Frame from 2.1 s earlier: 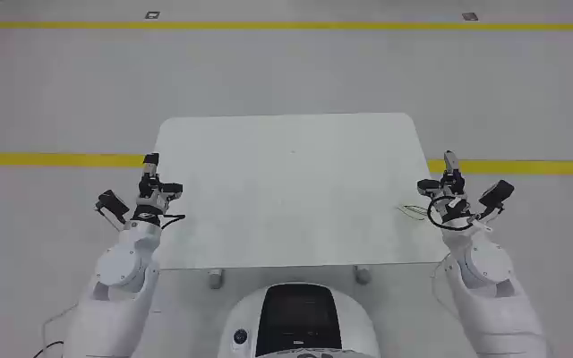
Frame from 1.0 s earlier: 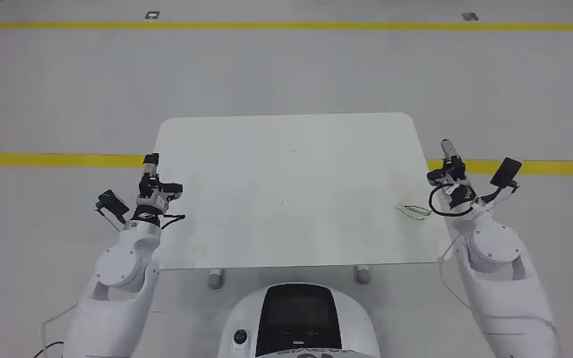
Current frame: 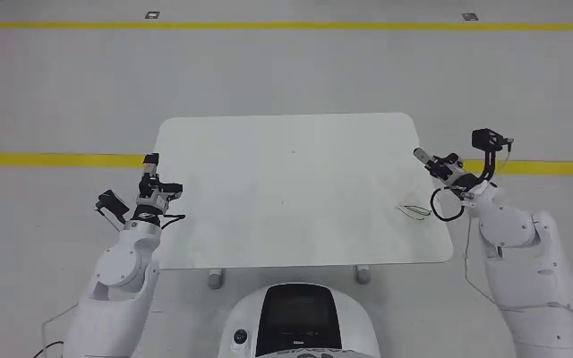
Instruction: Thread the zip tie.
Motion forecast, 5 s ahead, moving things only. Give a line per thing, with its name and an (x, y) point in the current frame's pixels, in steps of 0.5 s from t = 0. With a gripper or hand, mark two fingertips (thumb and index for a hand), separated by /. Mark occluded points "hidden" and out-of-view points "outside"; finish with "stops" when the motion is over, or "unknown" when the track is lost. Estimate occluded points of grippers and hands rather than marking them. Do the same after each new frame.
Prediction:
robot's right gripper: (412, 150)/(444, 161) (406, 161)/(442, 166) (400, 167)/(443, 149) (395, 177)/(436, 154) (402, 201)/(434, 163) (399, 206)/(428, 167) (398, 212)/(426, 173) (403, 218)/(428, 180) (401, 211)/(431, 181) (404, 215)/(435, 186) (410, 212)/(433, 191)

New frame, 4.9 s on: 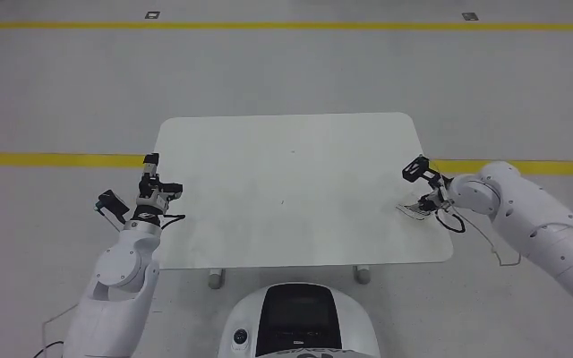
black zip tie: (417, 209) (417, 209) (417, 209) (414, 208) (413, 208) (413, 207) (414, 205) (417, 199) (419, 195) (412, 196) (388, 201)
robot's right gripper: (408, 212)/(436, 187) (416, 205)/(416, 205) (407, 209)/(407, 209) (406, 208)/(407, 207) (403, 208)/(409, 202) (404, 208)/(407, 205) (408, 203)/(408, 202) (411, 196)/(411, 196) (414, 190)/(414, 190) (412, 193)/(412, 192) (378, 199)/(378, 199)

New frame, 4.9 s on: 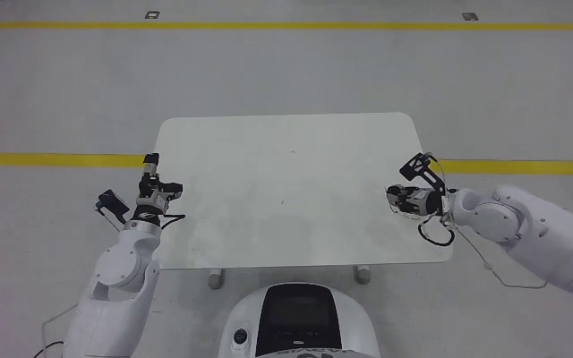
black zip tie: (389, 200) (382, 202) (388, 188) (395, 185) (390, 188) (379, 188) (383, 188) (385, 188) (372, 199) (358, 209) (348, 218)
robot's left gripper: (174, 185)/(153, 155) (174, 185)/(153, 155) (174, 185)/(153, 155) (174, 185)/(153, 155) (174, 185)/(153, 155) (174, 185)/(153, 155) (221, 180)/(222, 152) (242, 183)/(250, 156) (282, 179)/(309, 162) (294, 187)/(318, 168) (301, 192)/(323, 171)
robot's right gripper: (384, 197)/(384, 197) (377, 198)/(378, 198) (387, 179)/(387, 179) (394, 177)/(394, 177) (390, 180)/(390, 180) (373, 182)/(373, 182) (382, 181)/(382, 181) (382, 181)/(382, 181) (364, 193)/(364, 193) (354, 203)/(354, 203) (347, 208)/(347, 208)

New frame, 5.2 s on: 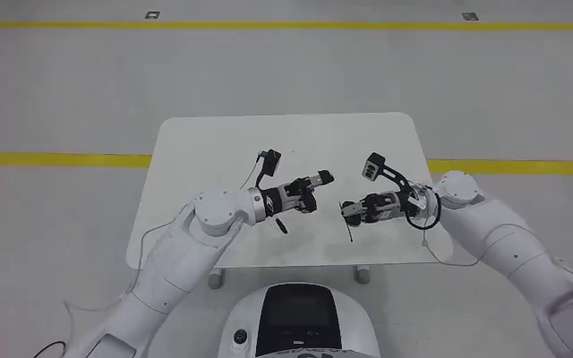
black zip tie: (345, 221) (342, 222) (342, 222) (341, 220) (339, 219) (339, 217) (339, 215) (339, 214) (340, 214) (335, 210) (326, 190)
robot's left gripper: (312, 200)/(330, 175) (319, 201)/(333, 176) (321, 201)/(335, 178) (331, 196)/(337, 187) (333, 198)/(337, 192) (336, 199)/(338, 197) (336, 200)/(339, 197) (337, 201)/(338, 201) (338, 201)/(338, 201) (337, 200)/(337, 199) (322, 181)/(322, 181)
robot's right gripper: (341, 214)/(341, 214) (337, 215)/(337, 215) (337, 215)/(337, 215) (336, 212)/(336, 213) (335, 211)/(335, 212) (336, 209)/(335, 209) (335, 208)/(334, 208) (334, 206)/(334, 206) (336, 202)/(331, 214) (341, 195)/(333, 219) (363, 184)/(346, 215)

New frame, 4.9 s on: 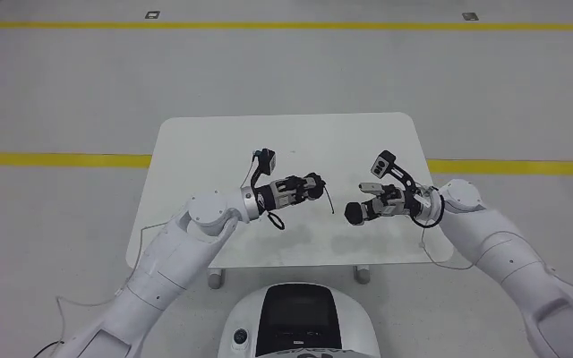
black zip tie: (327, 193) (322, 178) (317, 166) (315, 161) (314, 157) (313, 155) (314, 155) (315, 155) (316, 156) (317, 156) (329, 162)
robot's left gripper: (323, 182)/(323, 182) (319, 171)/(319, 171) (311, 157)/(310, 157) (306, 153)/(306, 153) (305, 151)/(305, 150) (305, 151)/(305, 150) (305, 151)/(305, 150) (305, 151)/(305, 150) (305, 151)/(305, 150) (305, 151)/(305, 150) (310, 170)/(293, 135)
robot's right gripper: (362, 185)/(345, 216) (359, 177)/(341, 203) (349, 171)/(337, 190) (343, 158)/(333, 175) (341, 153)/(332, 171) (327, 157)/(323, 167) (326, 163)/(325, 166) (328, 163)/(327, 165) stops

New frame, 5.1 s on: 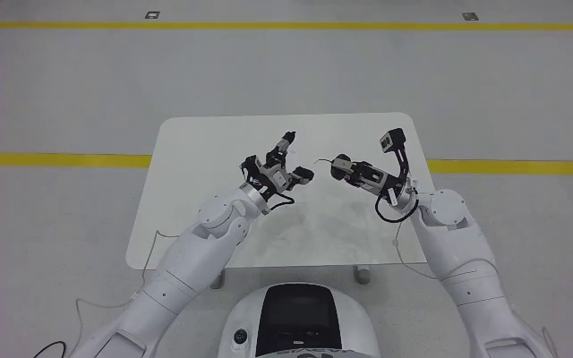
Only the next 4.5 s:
black zip tie: (332, 163) (347, 163) (350, 165) (338, 171) (331, 175) (328, 177) (324, 178) (323, 180) (326, 182) (327, 184)
robot's left gripper: (310, 173)/(291, 133) (308, 178)/(308, 146) (311, 183)/(311, 151) (314, 205)/(312, 176) (316, 209)/(314, 179) (320, 207)/(318, 178) (324, 208)/(324, 179) (323, 205)/(318, 174) (325, 198)/(323, 177) (326, 195)/(325, 179)
robot's right gripper: (331, 162)/(330, 162) (351, 163)/(351, 164) (354, 166)/(354, 166) (345, 170)/(345, 171) (336, 175)/(336, 176) (328, 177)/(327, 177) (324, 179)/(323, 180) (328, 179)/(327, 179) (331, 181)/(330, 182) (332, 185)/(332, 186)

